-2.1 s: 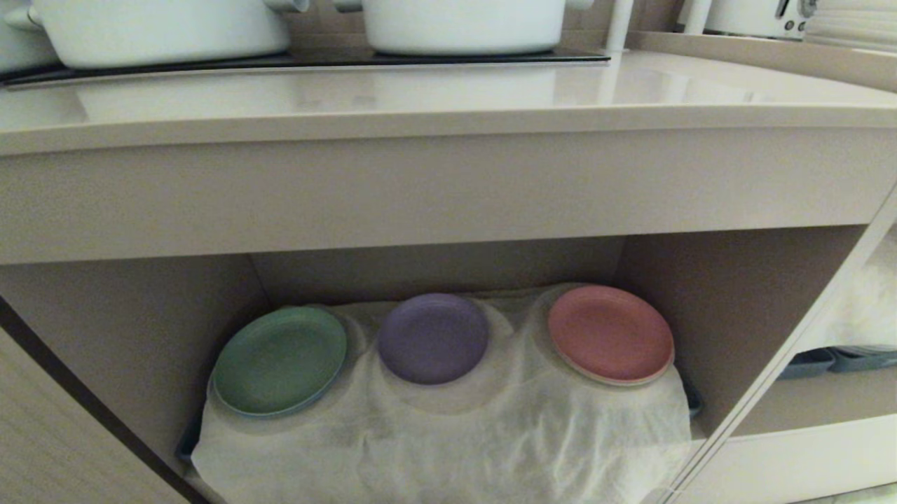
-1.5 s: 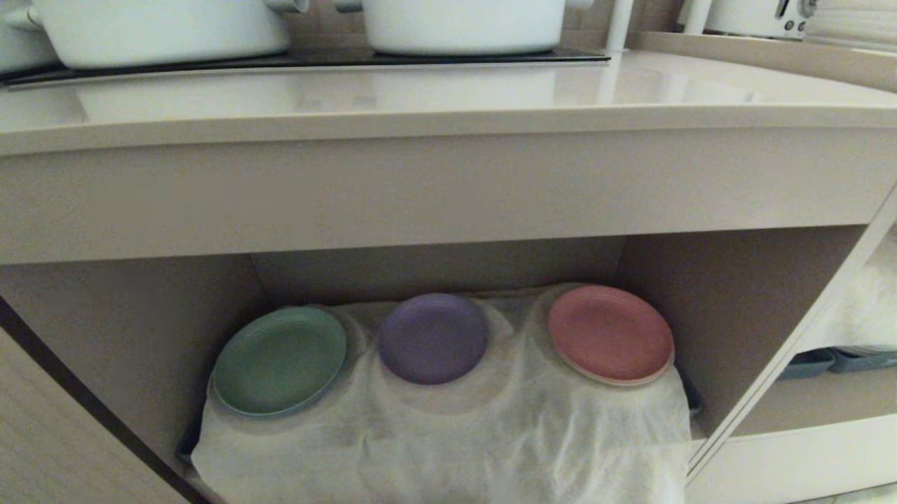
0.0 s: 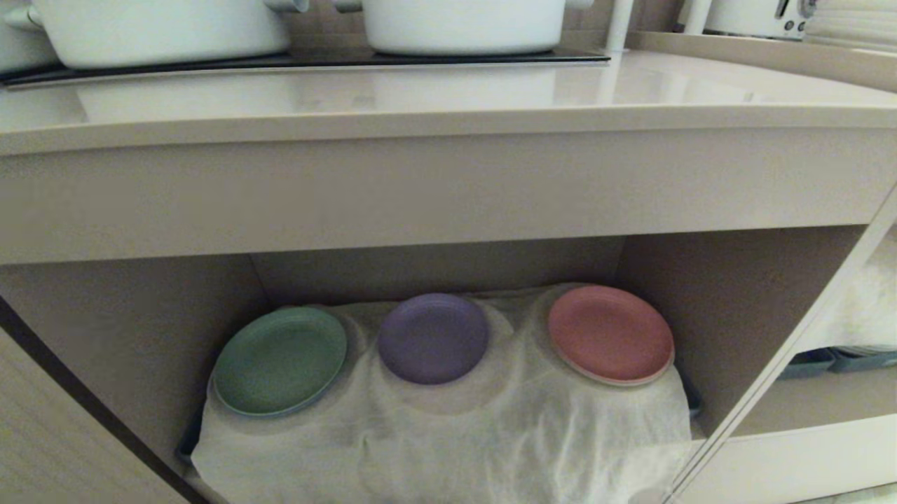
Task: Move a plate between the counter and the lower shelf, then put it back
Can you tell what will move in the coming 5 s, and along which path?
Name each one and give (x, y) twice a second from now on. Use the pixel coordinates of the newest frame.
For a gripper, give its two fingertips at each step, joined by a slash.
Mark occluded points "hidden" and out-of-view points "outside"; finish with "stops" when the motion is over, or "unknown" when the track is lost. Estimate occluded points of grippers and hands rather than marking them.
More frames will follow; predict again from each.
robot's left gripper: outside outside outside outside outside (359, 489)/(361, 490) (424, 456)/(427, 457) (395, 444)/(397, 444) (374, 425)/(376, 424) (389, 411)/(391, 411) (395, 405)/(397, 404)

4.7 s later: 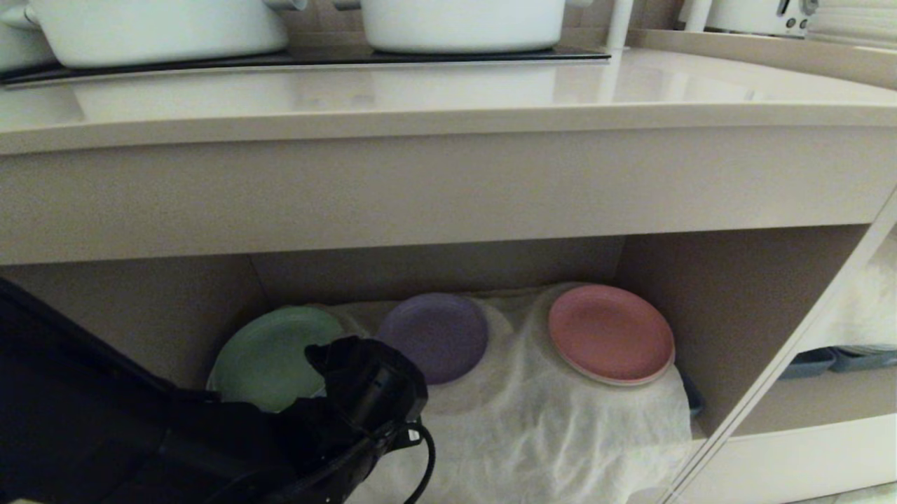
purple plate: (433, 339) (433, 339) (433, 339) (433, 339) (433, 339) (433, 339) (435, 337) (438, 335) (441, 333) (443, 343) (445, 354)
robot's left gripper: (393, 409)/(395, 408) (393, 399)/(400, 397) (373, 405)/(417, 388) (367, 399)/(423, 375) (368, 391)/(426, 364) (375, 383)/(431, 357) (381, 384)/(437, 357) (384, 386)/(440, 358) (397, 381)/(428, 366) (412, 370)/(415, 368) (404, 372)/(407, 371)

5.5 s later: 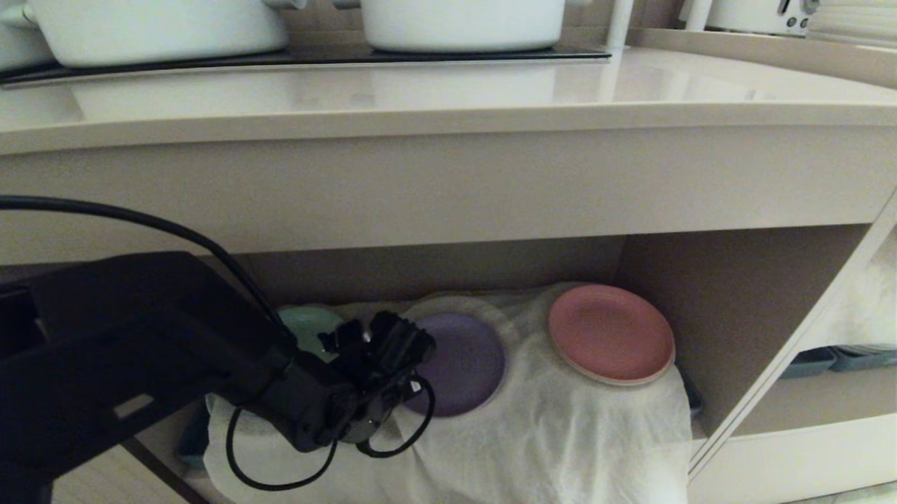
purple plate: (447, 364) (437, 375) (424, 390) (409, 407) (396, 421) (384, 436) (371, 447) (357, 460) (341, 470) (330, 474) (326, 476)
robot's left gripper: (389, 387)/(393, 385) (376, 399)/(380, 397) (360, 421)/(364, 419) (345, 435)/(349, 432) (329, 442)/(332, 439) (306, 458)/(310, 455) (289, 471)/(293, 468) (270, 493)/(275, 490) outside/(253, 503) outside outside

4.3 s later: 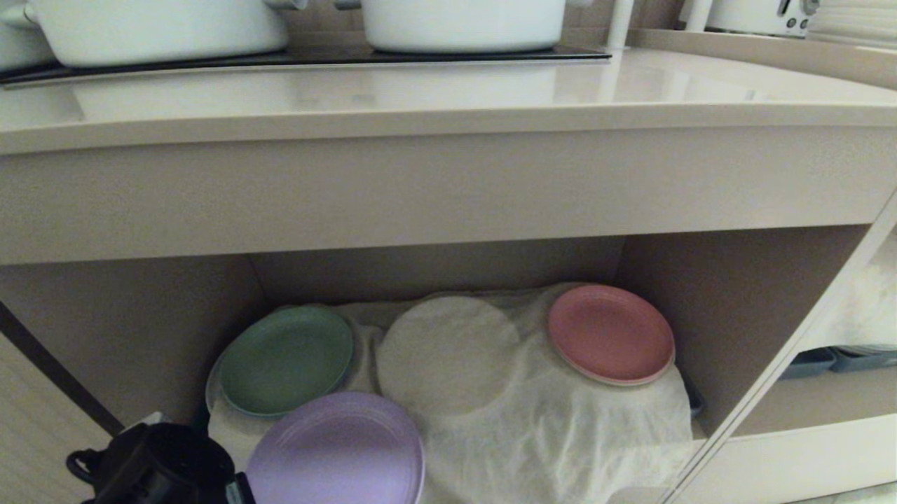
purple plate: (332, 473) (328, 475) (324, 477) (322, 474) (321, 472) (320, 471) (316, 476) (310, 481) (303, 484) stops

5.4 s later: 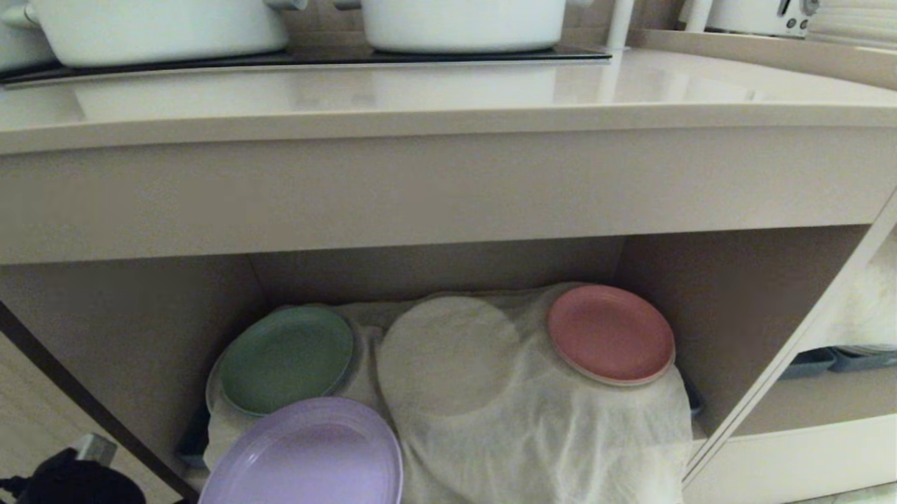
purple plate: (299, 484) (303, 488) (305, 490) (307, 491) (308, 493) (308, 494) (311, 497) stops

